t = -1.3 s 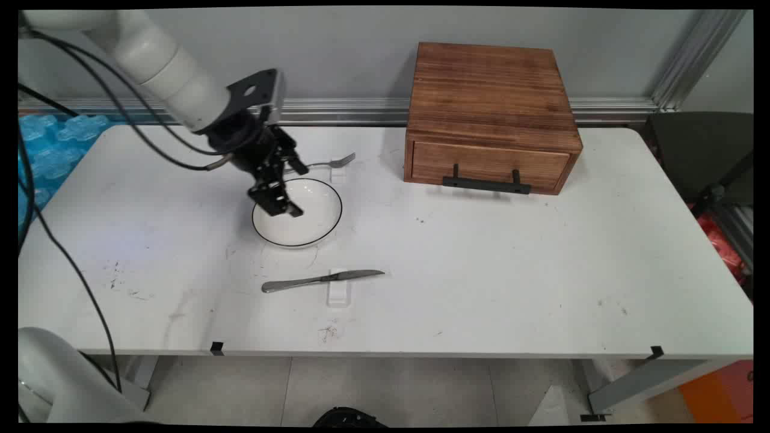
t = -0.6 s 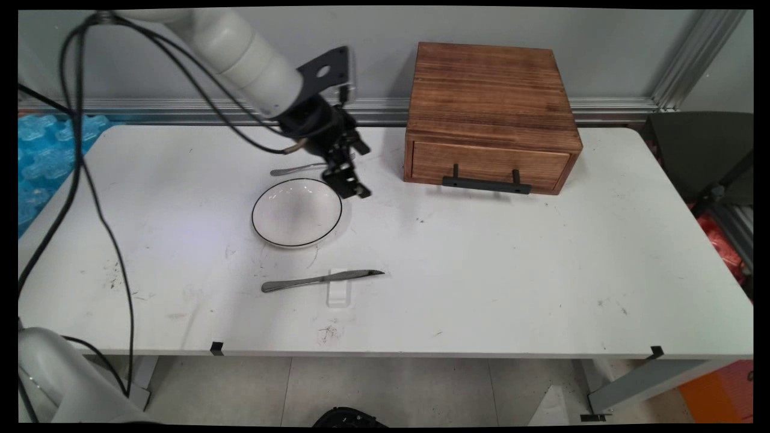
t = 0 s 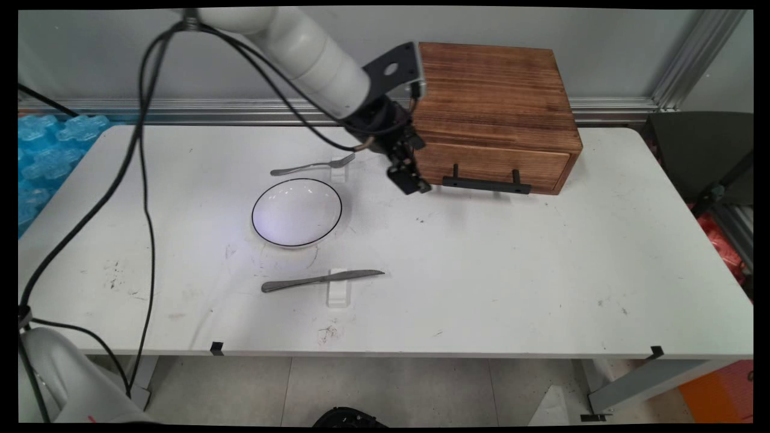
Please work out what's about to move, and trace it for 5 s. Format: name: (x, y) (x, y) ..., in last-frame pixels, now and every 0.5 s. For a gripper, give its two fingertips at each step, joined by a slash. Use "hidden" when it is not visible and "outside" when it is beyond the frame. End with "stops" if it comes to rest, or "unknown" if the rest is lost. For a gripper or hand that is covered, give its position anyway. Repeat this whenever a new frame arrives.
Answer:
wooden drawer with black handle: (490, 125) (490, 125) (490, 125) (490, 125) (490, 126) (490, 132) (491, 141) (492, 150) (493, 161) (494, 175) (496, 186)
black robot gripper: (427, 189)/(422, 144) (451, 195)/(445, 151) (472, 202)/(466, 159) (477, 212)/(471, 169) (481, 221)/(475, 178) (482, 231)/(476, 186) (482, 244)/(476, 198) (482, 256)/(476, 210) (483, 272)/(477, 224) (485, 290)/(479, 241) (483, 307)/(477, 257)

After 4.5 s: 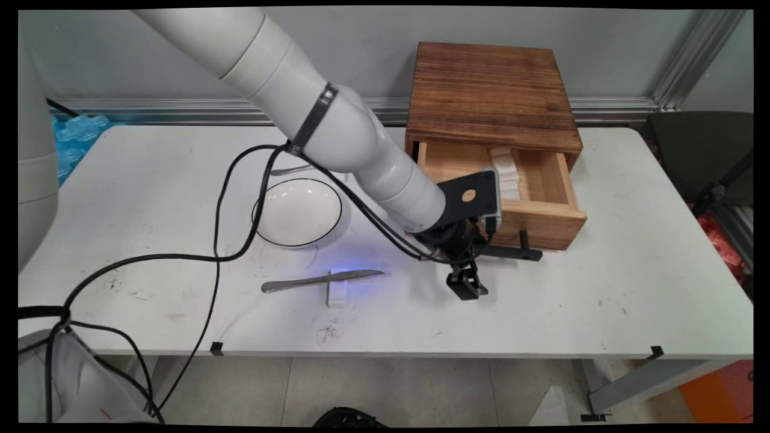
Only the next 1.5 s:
wooden drawer with black handle: (494, 176) (496, 187) (496, 198) (497, 208)
black robot gripper: (485, 291)/(479, 242) (483, 308)/(477, 258) (480, 324)/(475, 272) (478, 338)/(473, 285)

